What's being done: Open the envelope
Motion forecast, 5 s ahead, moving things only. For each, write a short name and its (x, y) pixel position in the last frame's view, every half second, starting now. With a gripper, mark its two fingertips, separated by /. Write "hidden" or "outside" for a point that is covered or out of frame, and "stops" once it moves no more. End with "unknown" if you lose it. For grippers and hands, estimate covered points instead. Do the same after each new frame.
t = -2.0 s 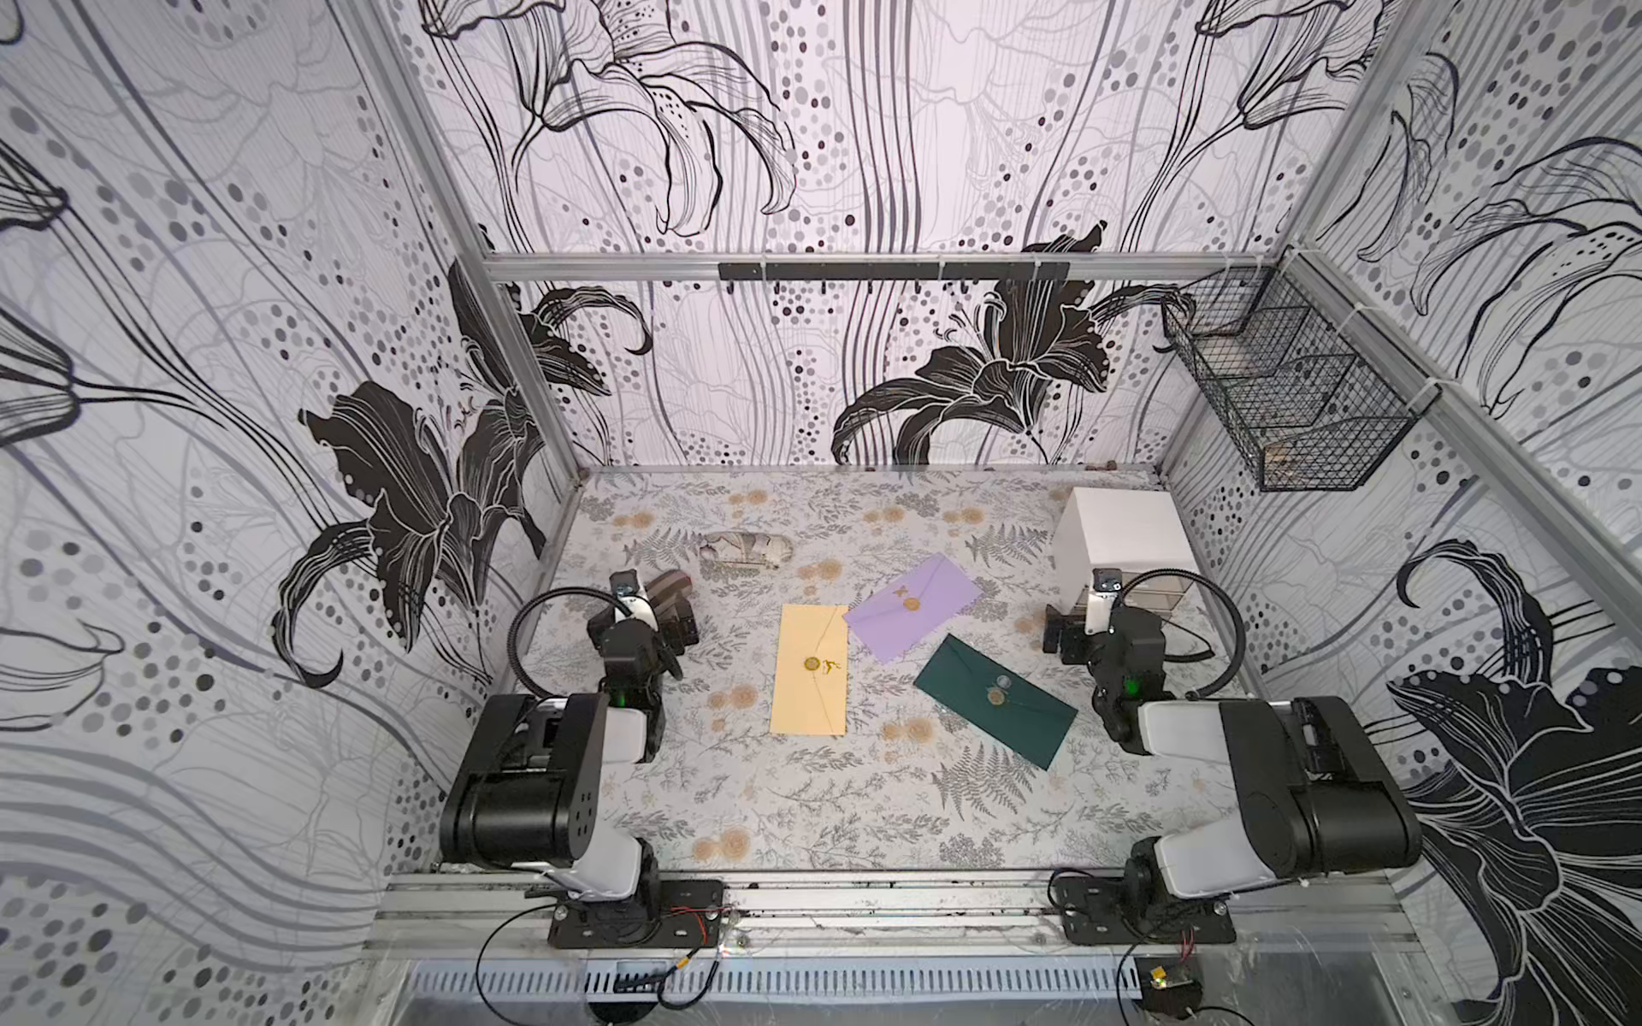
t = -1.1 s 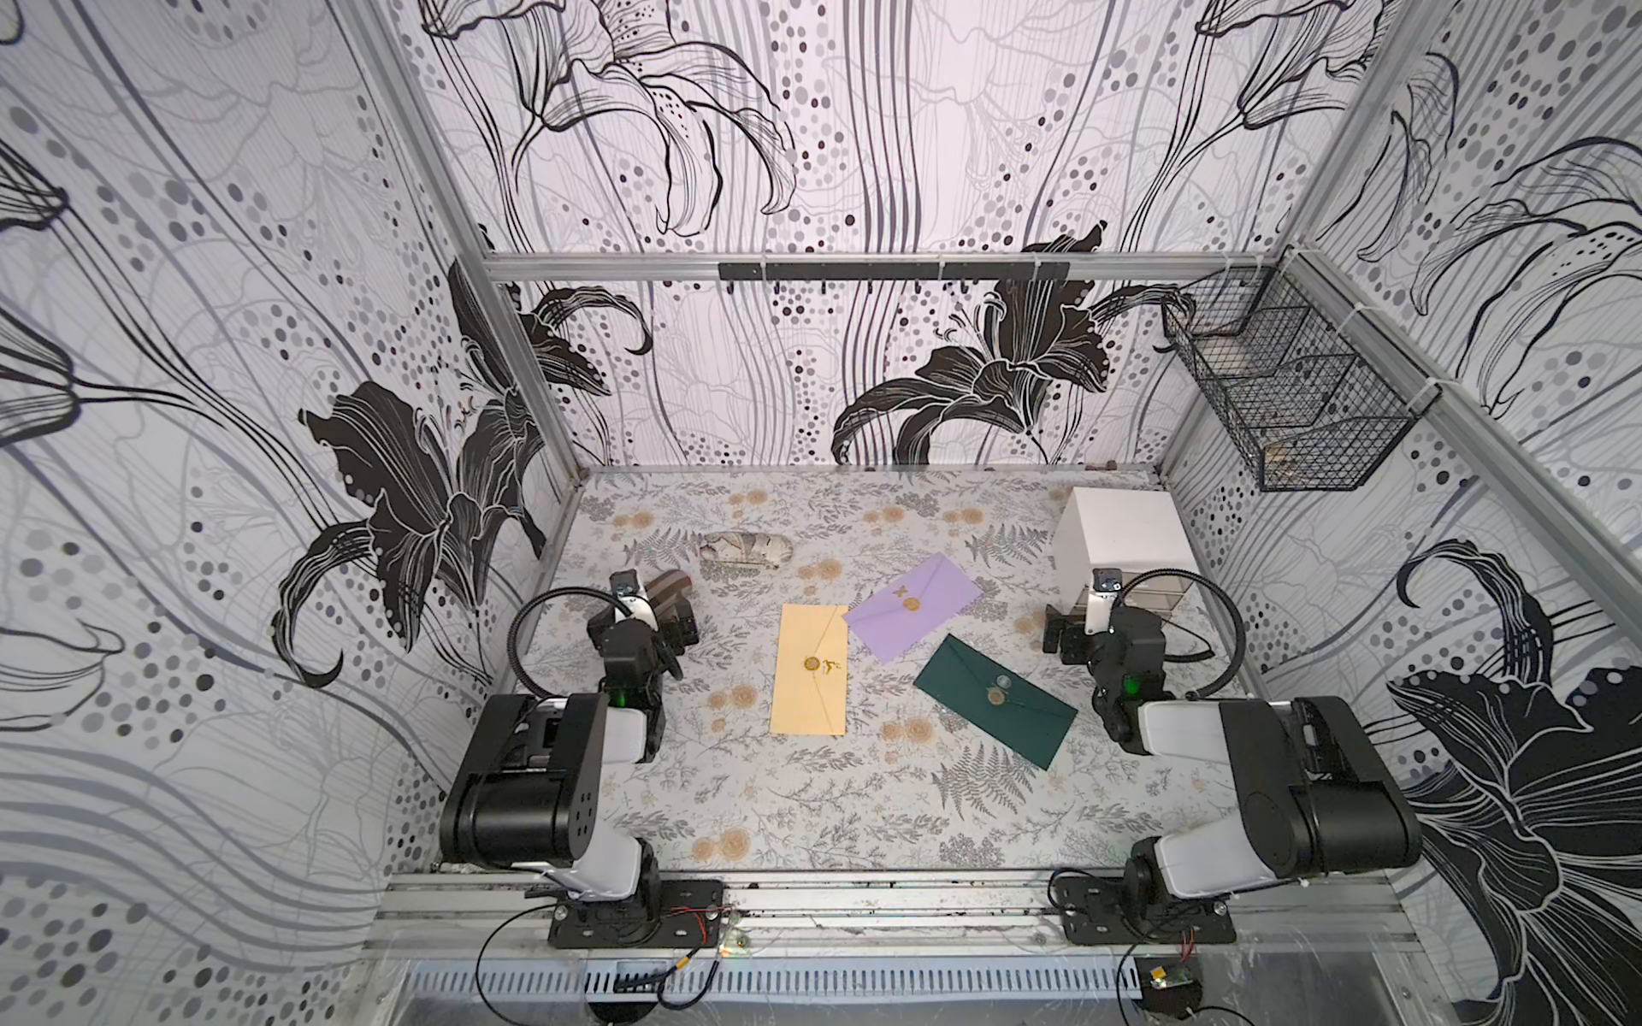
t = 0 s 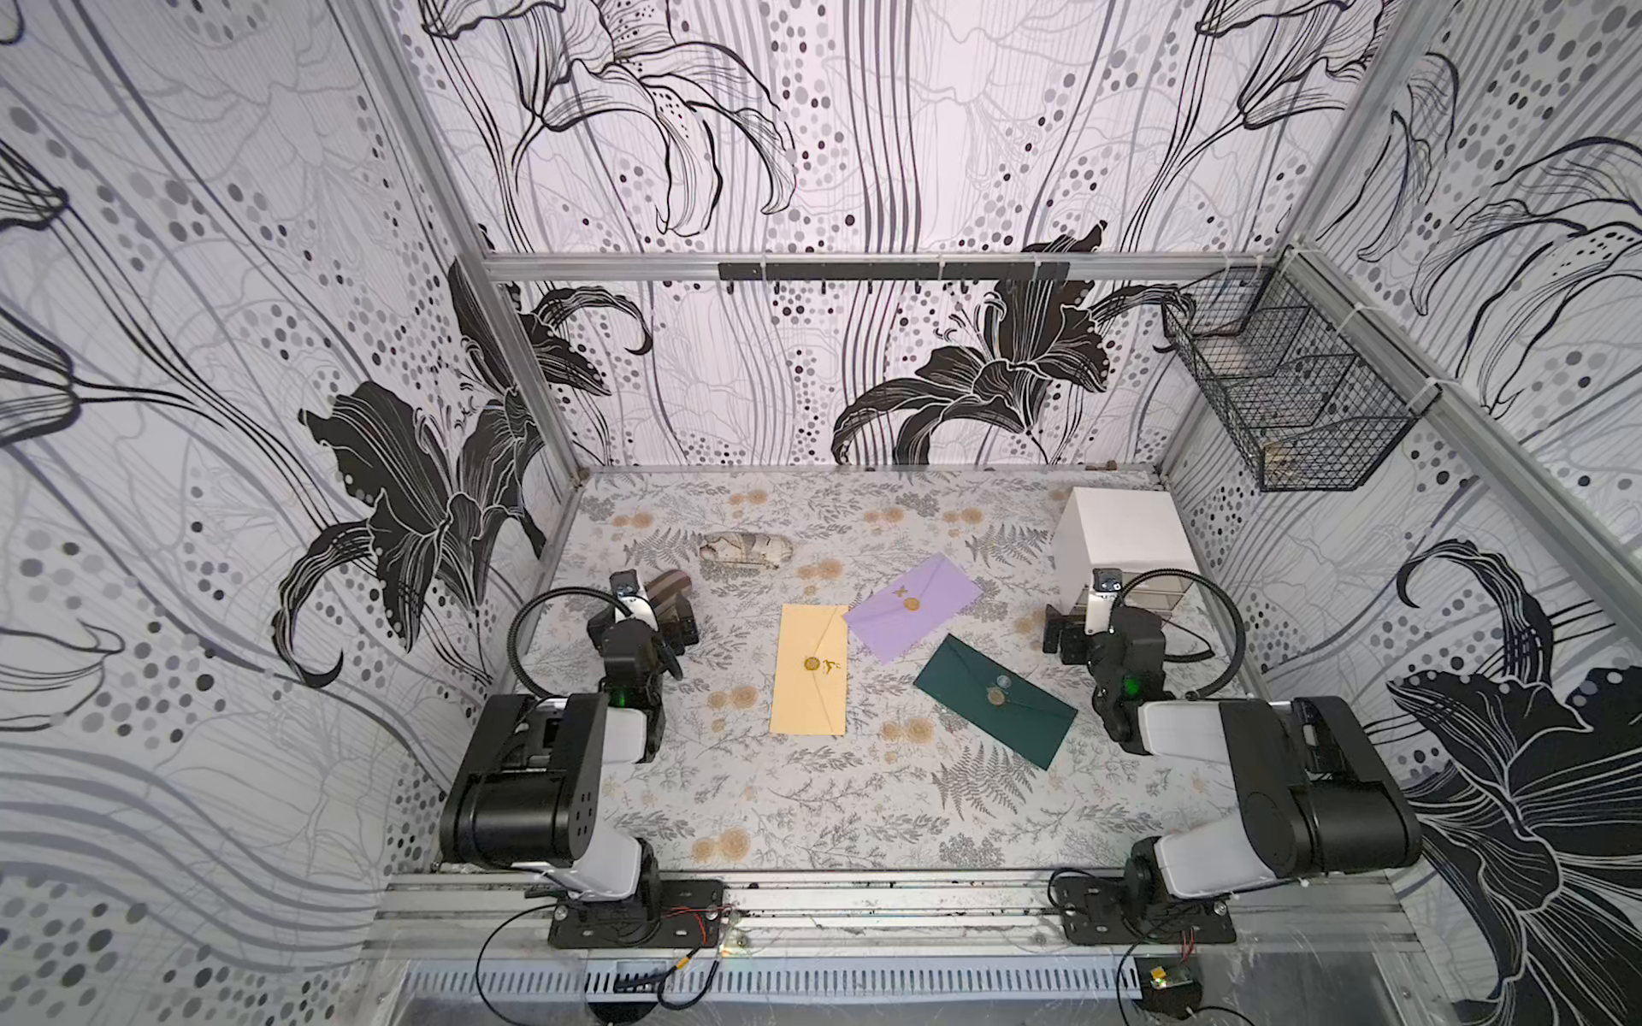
dark green envelope: (995, 700) (995, 700) (995, 700) (995, 700) (995, 700) (995, 700) (990, 700) (962, 700) stops
robot's left gripper: (618, 605)/(680, 594) (618, 605)/(680, 594) (618, 605)/(680, 594) (664, 558)/(731, 555) (732, 597)/(794, 595) (706, 617)/(768, 603) (682, 628)/(742, 605) (694, 620)/(754, 600) (801, 626)/(853, 626) (899, 646)/(946, 654) (894, 664)/(940, 670)
robot's right gripper: (1048, 608)/(1110, 607) (1048, 608)/(1110, 607) (1048, 608)/(1110, 607) (1070, 572)/(1138, 574) (1121, 577)/(1184, 614) (985, 633)/(1043, 646) (939, 686)/(997, 695) (890, 676)/(945, 684) (1003, 689)/(1061, 715) (1005, 709)/(1049, 736) (1002, 695)/(1039, 725)

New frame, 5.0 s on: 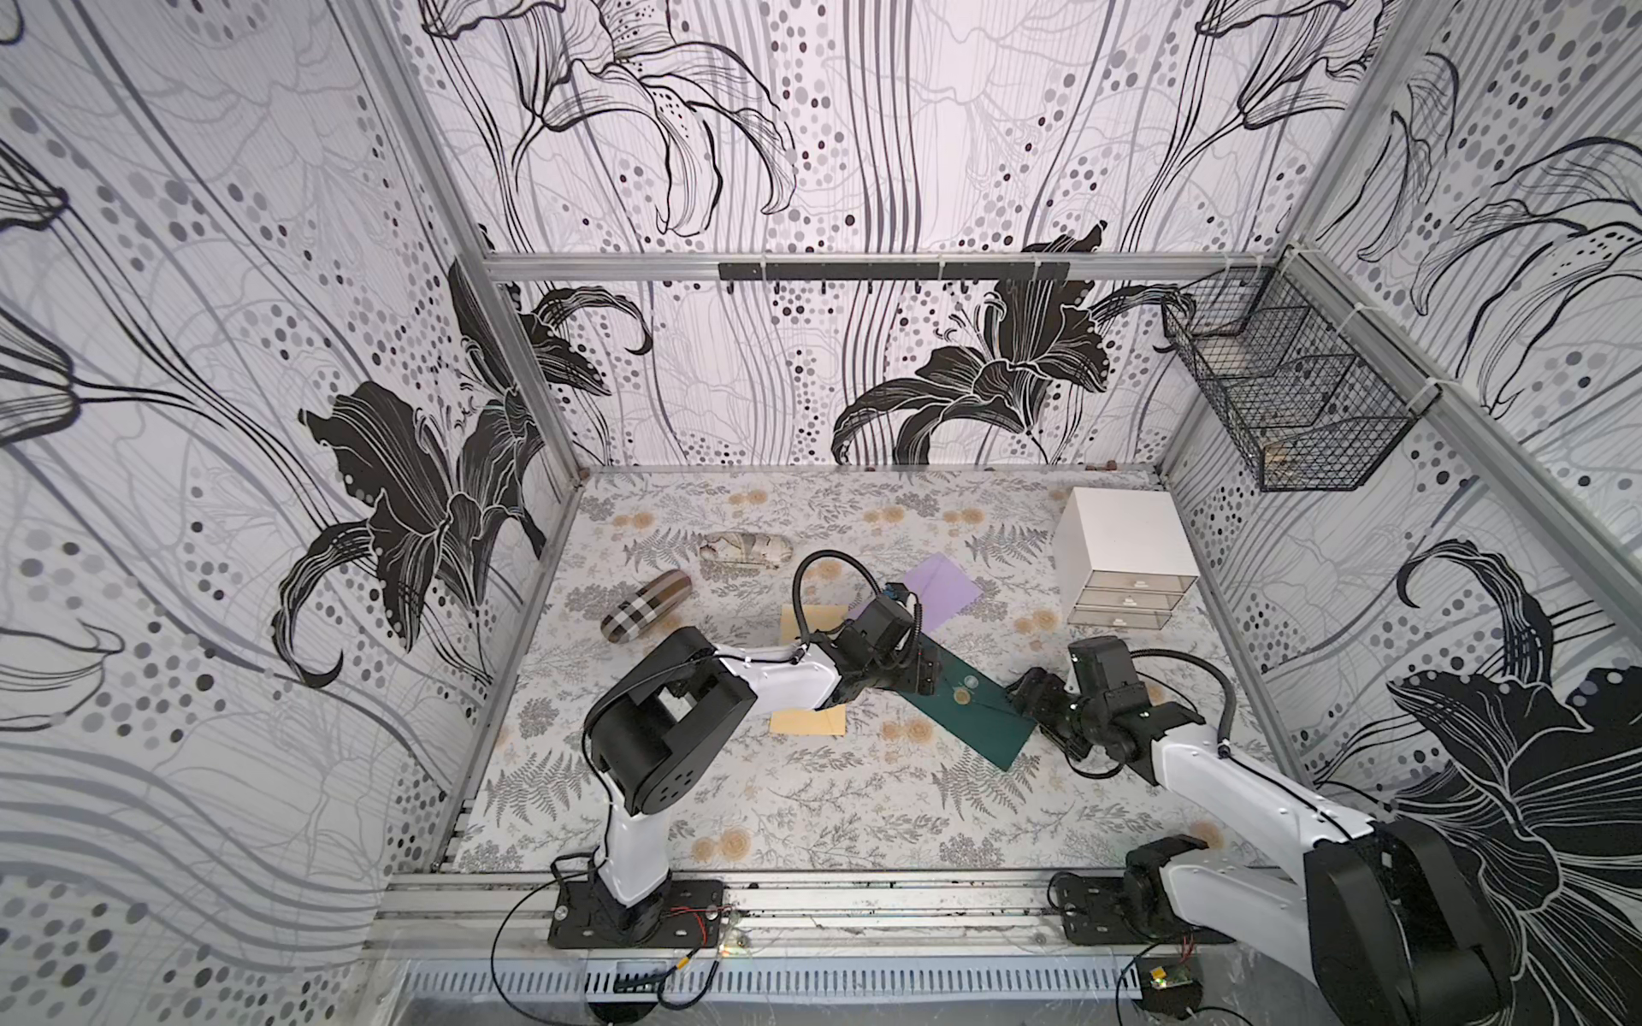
dark green envelope: (962, 700) (962, 700) (960, 696) (961, 698) (951, 699) (937, 695) (939, 697) (937, 692) (939, 685) (936, 682) (983, 644)
robot's left gripper: (894, 665)/(940, 670) (895, 665)/(940, 670) (898, 664)/(943, 668) (903, 664)/(946, 669) (892, 678)/(938, 679) (897, 647)/(947, 652) (898, 659)/(946, 668) (901, 658)/(948, 663) (904, 656)/(950, 661) (903, 658)/(949, 663) (892, 622)/(944, 617)
robot's right gripper: (1002, 695)/(1039, 725) (1008, 686)/(1045, 721) (1006, 679)/(1040, 713) (1009, 676)/(1044, 708) (994, 671)/(1030, 704) (980, 667)/(1021, 695) (982, 674)/(1017, 702) (979, 666)/(1010, 694) (984, 652)/(1009, 672) (996, 667)/(998, 669) (1038, 637)/(1039, 637)

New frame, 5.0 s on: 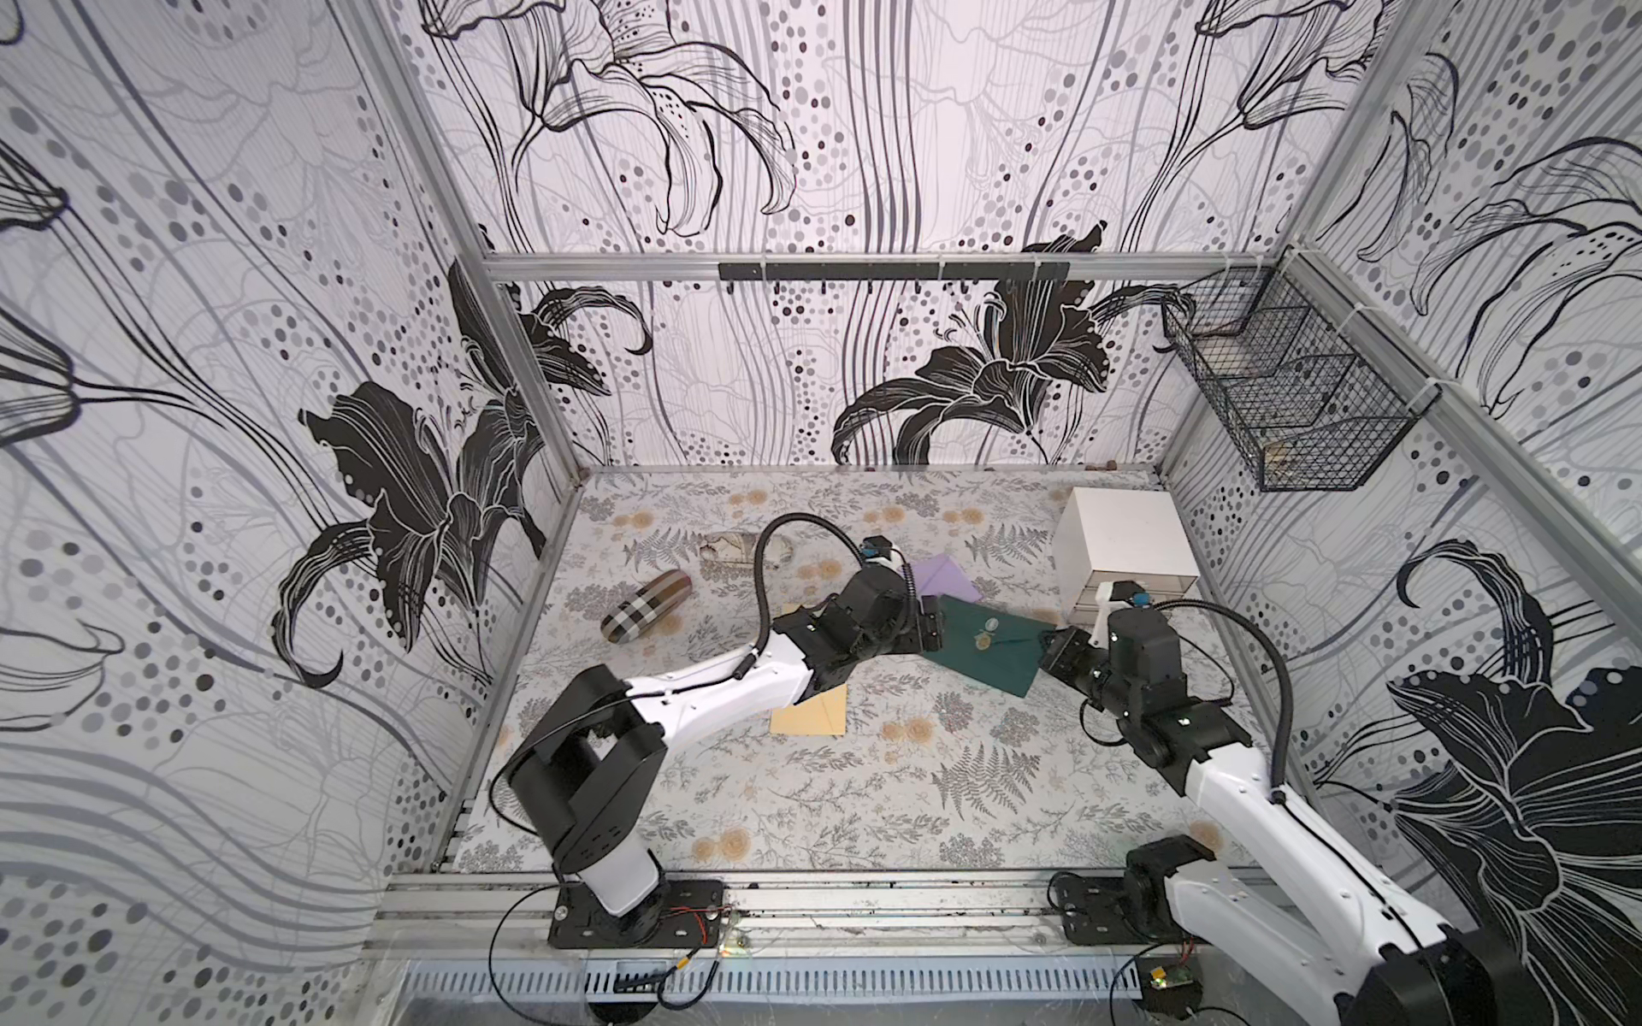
dark green envelope: (983, 644) (1001, 603) (984, 584) (970, 575) (957, 587) (957, 587) (928, 600) (919, 618) (919, 628) stops
robot's left gripper: (892, 622)/(944, 617) (916, 632)/(947, 615) (928, 628)/(943, 607) (931, 618)/(940, 599) (935, 604)/(938, 598) (933, 600)/(933, 599) (897, 583)/(897, 583) (904, 630)/(905, 630) (899, 636)/(900, 636) stops
robot's right gripper: (1038, 637)/(1039, 637) (1051, 598)/(1051, 599) (1041, 578)/(1042, 578) (1026, 573)/(1026, 574) (1020, 590)/(1020, 590) (1019, 598)/(1024, 603) (1008, 639)/(1041, 654) (963, 638)/(1002, 638) (940, 642)/(979, 638) (922, 661)/(960, 651) (928, 665)/(962, 655)

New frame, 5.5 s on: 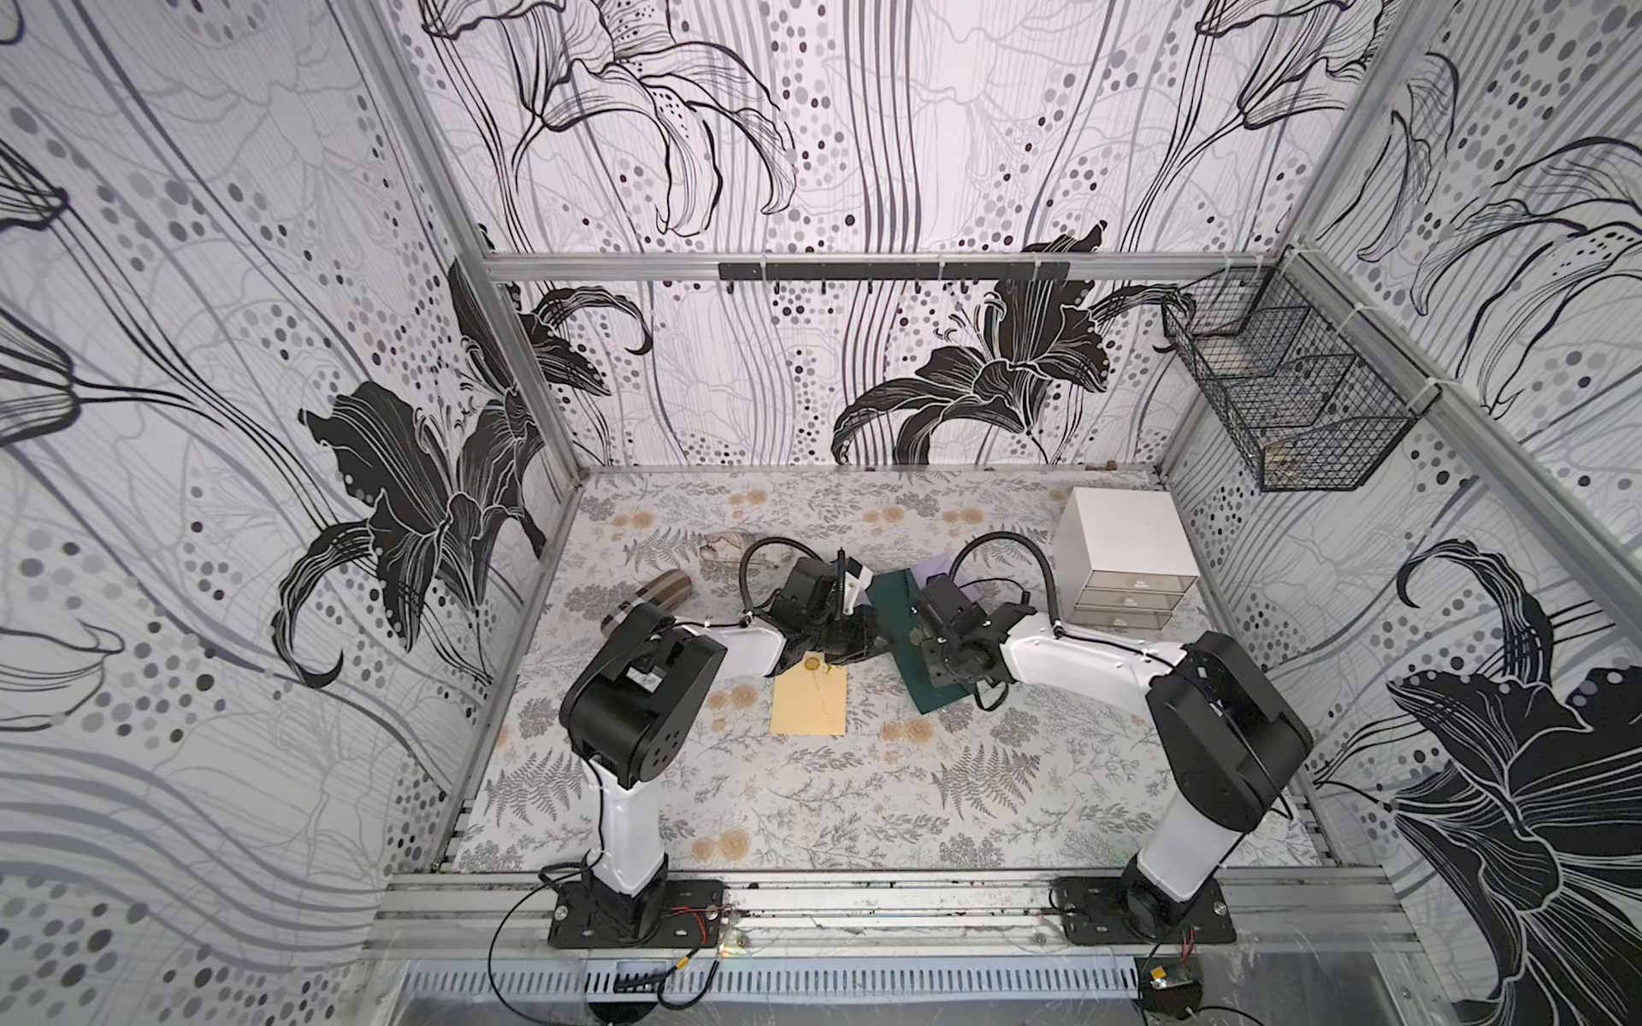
robot's left gripper: (899, 642)/(900, 642) (902, 644)/(902, 644) (902, 644)/(903, 644) (902, 644)/(903, 643) (903, 644)/(904, 643) (905, 644)/(905, 643) (908, 644)/(908, 644) (908, 644)/(908, 644) (903, 638)/(904, 638) (903, 658)/(907, 655) (893, 679)/(925, 657)
robot's right gripper: (936, 662)/(965, 654) (945, 661)/(969, 656) (947, 660)/(965, 657) (949, 659)/(963, 658) (959, 667)/(968, 667) (961, 667)/(966, 668) (970, 670)/(974, 671) (971, 670)/(986, 674) (982, 666)/(1014, 677) (1004, 666)/(1052, 679) (987, 659)/(1029, 674)

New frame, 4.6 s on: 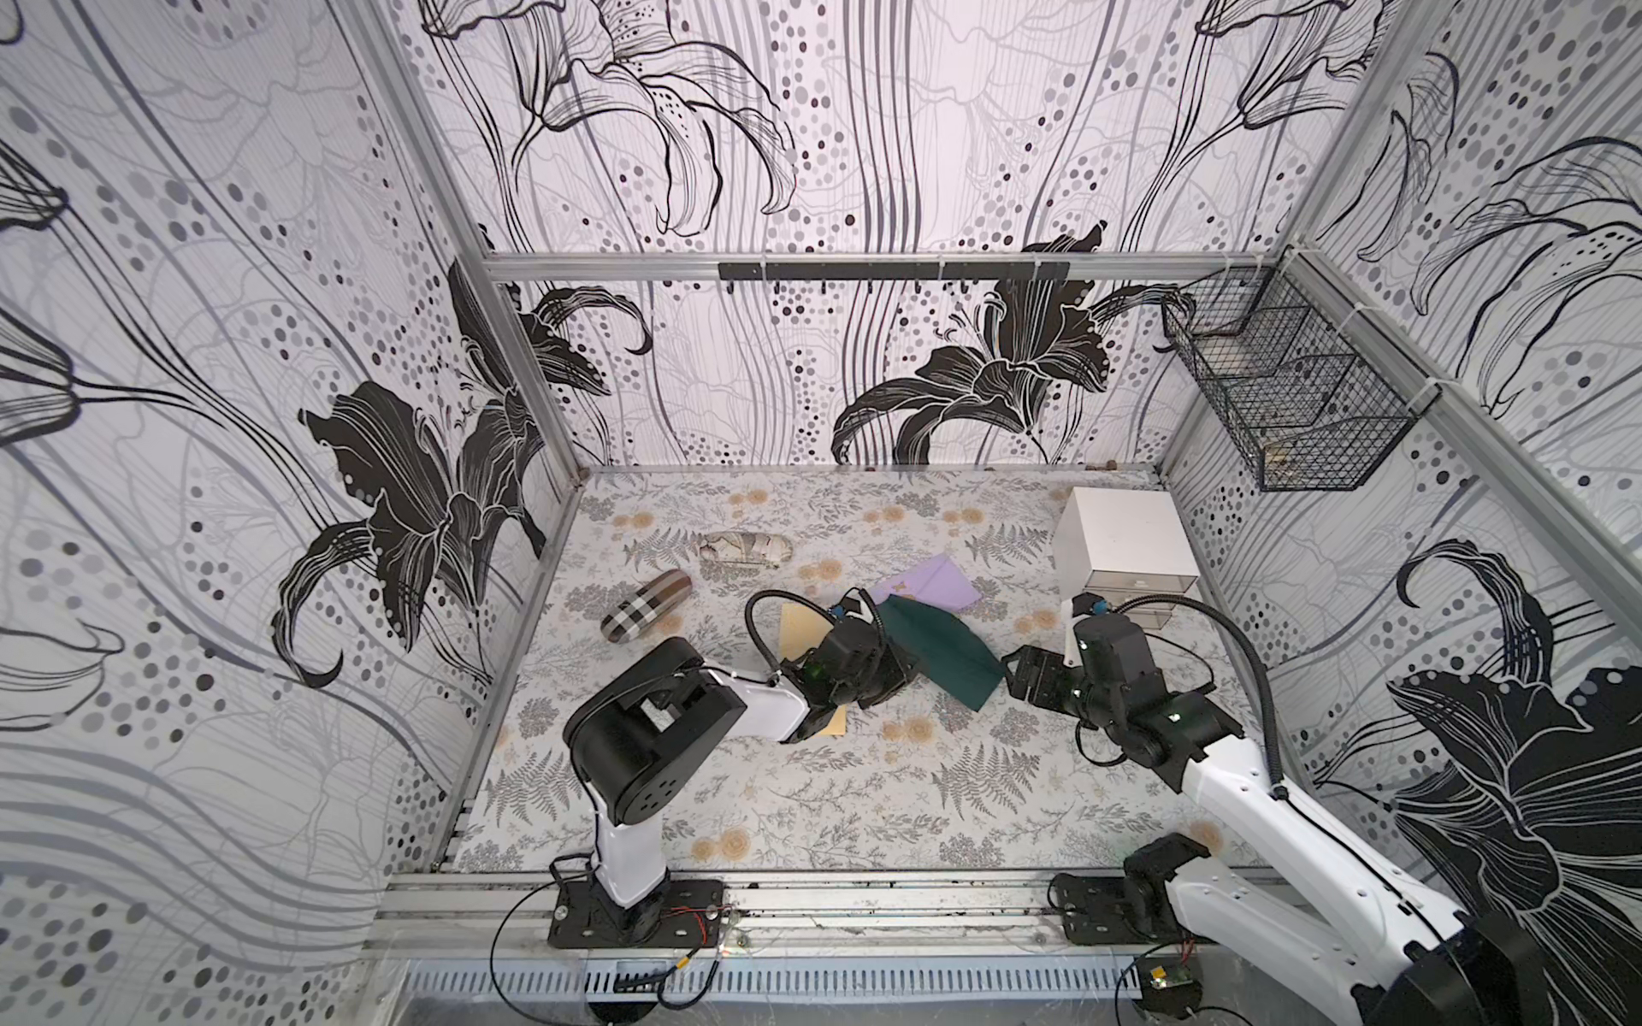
dark green envelope: (939, 649) (944, 662) (934, 664) (934, 665) (943, 668) (975, 675) stops
robot's left gripper: (912, 665)/(920, 658) (886, 666)/(921, 646) (803, 612)/(837, 597) (809, 625)/(843, 614) (811, 629)/(845, 619) (807, 627)/(841, 616) (769, 621)/(805, 606) (785, 637)/(819, 622) stops
robot's right gripper: (1001, 664)/(1048, 677) (979, 654)/(1019, 669) (907, 649)/(944, 659) (886, 648)/(922, 659) (929, 677)/(967, 688) (976, 672)/(1015, 686) (890, 649)/(922, 653) (861, 658)/(885, 666) (849, 662)/(871, 673) (826, 656)/(847, 668) (822, 649)/(839, 661)

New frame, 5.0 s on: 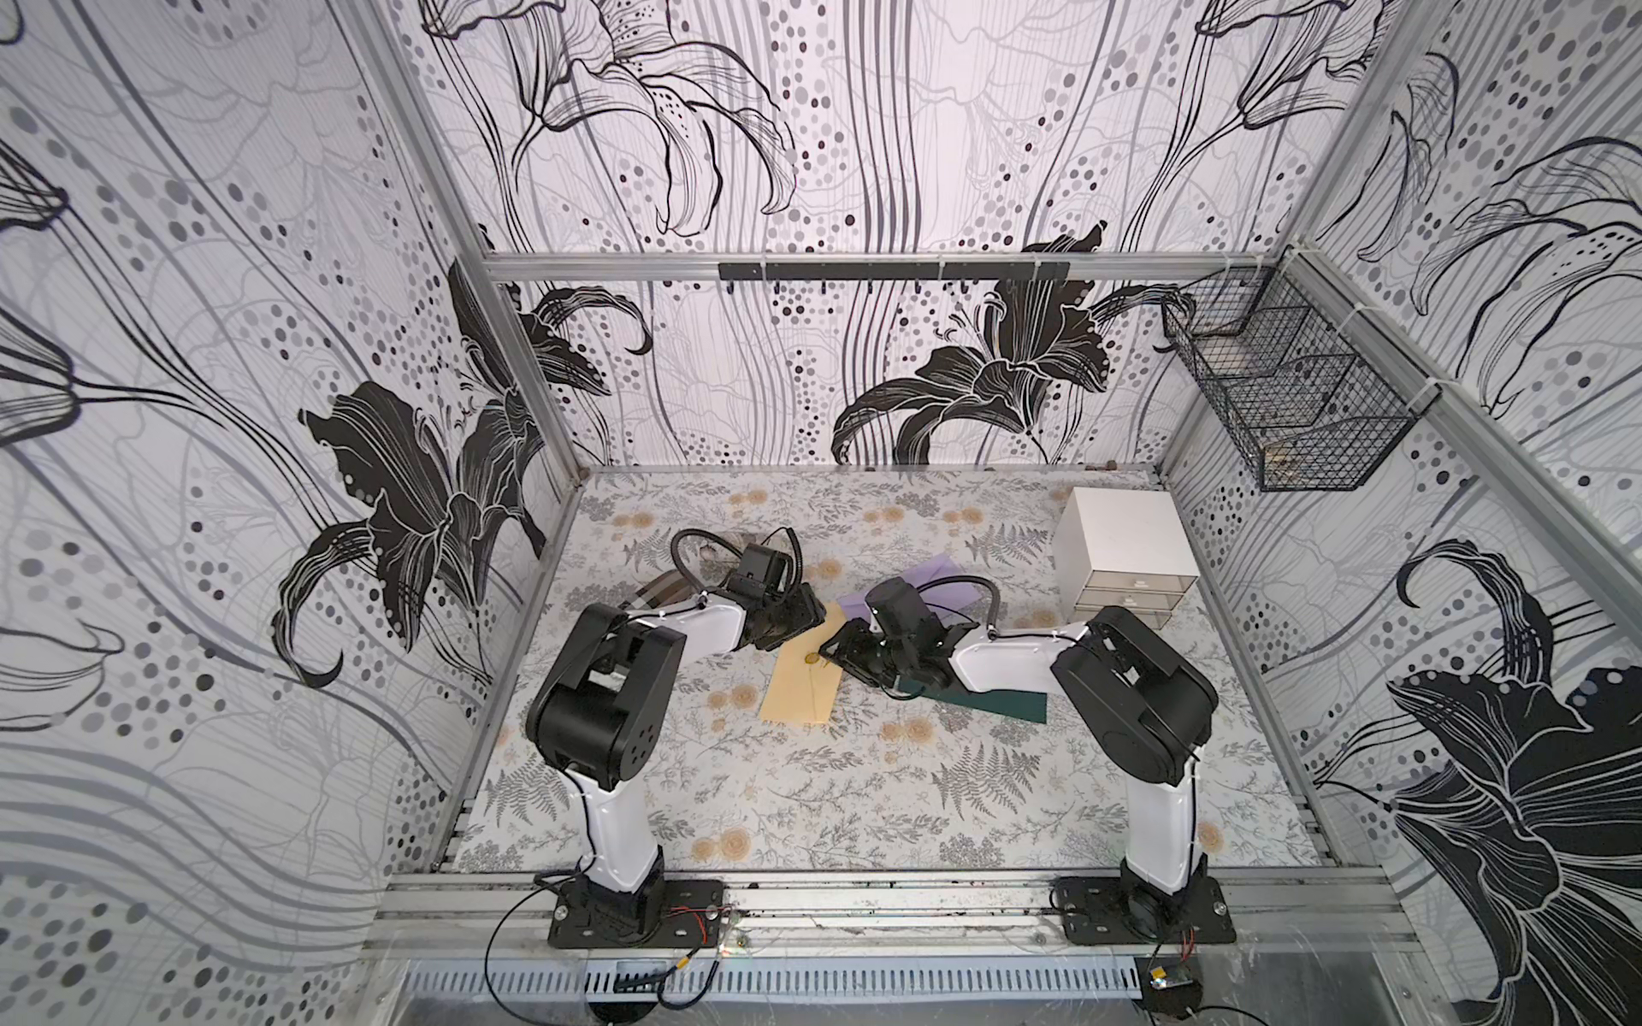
yellow envelope: (806, 662) (808, 664) (831, 659) (855, 649) (882, 625) (881, 608) (871, 607) (870, 613) stops
robot's left gripper: (795, 629)/(825, 613) (795, 631)/(826, 614) (764, 624)/(797, 606) (786, 613)/(817, 598) (830, 620)/(854, 608) (844, 621)/(864, 608) (846, 619)/(864, 607) (849, 617)/(860, 609) stops
robot's right gripper: (822, 649)/(839, 661) (834, 658)/(834, 659) (826, 663)/(827, 663) (898, 632)/(899, 632) (922, 620)/(922, 620) (902, 595)/(903, 595) (890, 603)/(891, 603) (894, 609)/(894, 609) (897, 612)/(897, 612) (896, 611)/(896, 612) (913, 624)/(929, 627)

